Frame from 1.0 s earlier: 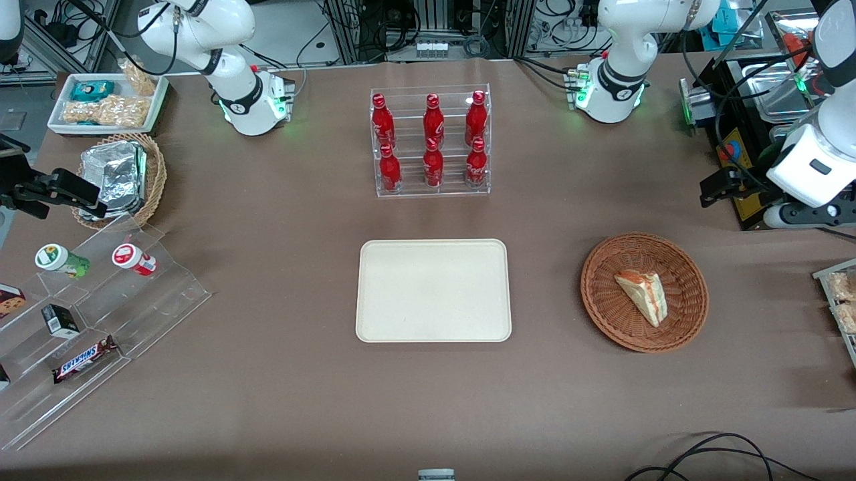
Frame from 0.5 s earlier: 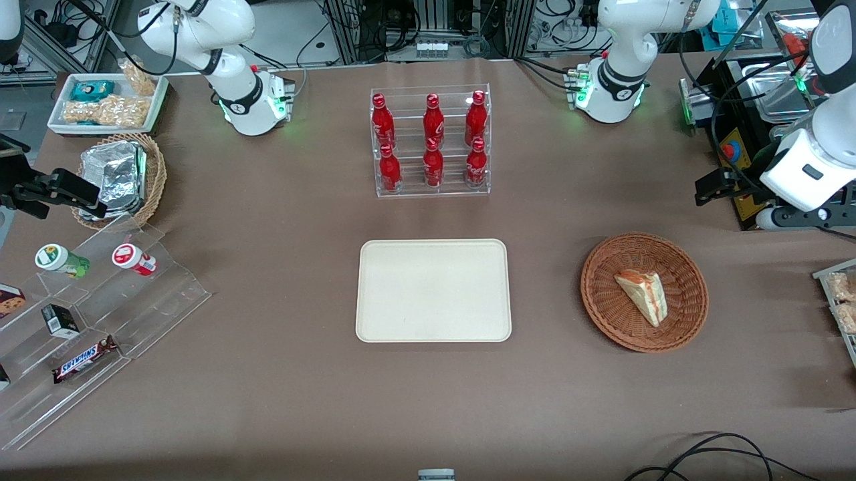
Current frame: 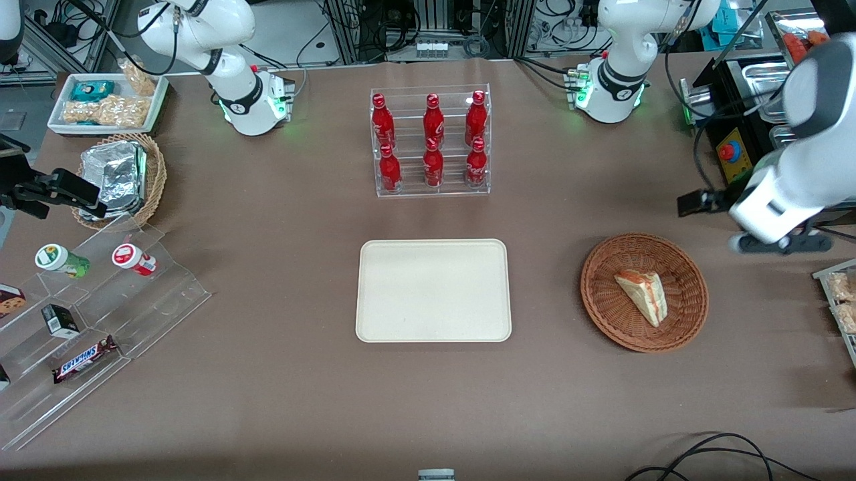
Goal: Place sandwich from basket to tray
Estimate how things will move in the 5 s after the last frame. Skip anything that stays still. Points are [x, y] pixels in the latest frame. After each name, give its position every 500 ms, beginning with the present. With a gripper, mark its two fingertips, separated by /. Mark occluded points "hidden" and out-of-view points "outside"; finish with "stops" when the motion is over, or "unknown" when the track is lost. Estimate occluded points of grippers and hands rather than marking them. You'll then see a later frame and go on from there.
wedge sandwich: [643, 294] [643, 294] [643, 294] [643, 295] [637, 286] [536, 302] [447, 295] [428, 294] stops
gripper: [682, 213]/[731, 211] [643, 269]/[683, 264] [641, 291]/[666, 266] [635, 292]/[648, 276] [638, 279]/[643, 274] [535, 280]/[541, 279] [449, 277]/[454, 277] [428, 278]/[434, 278] [417, 278]/[438, 275] [437, 254]/[479, 245] [536, 268]/[577, 249]

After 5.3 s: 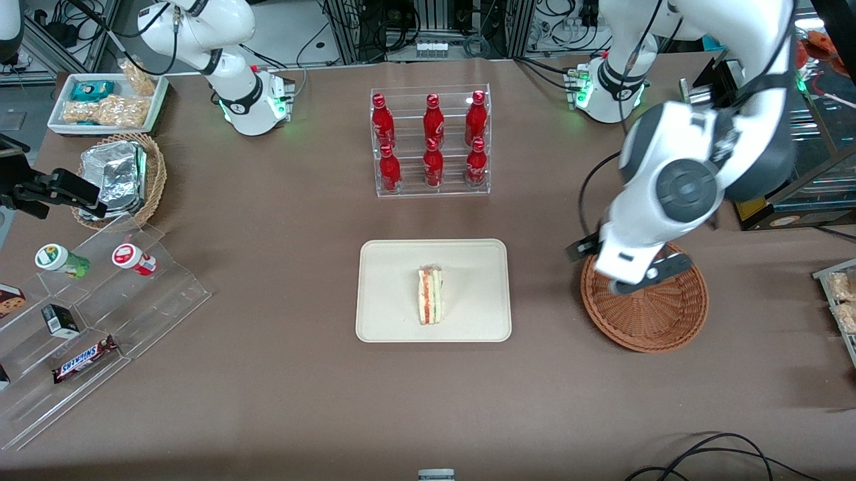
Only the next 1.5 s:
gripper: [578, 255]/[620, 237] [652, 200]/[699, 193] [694, 190]/[746, 194] [706, 197]/[760, 200]

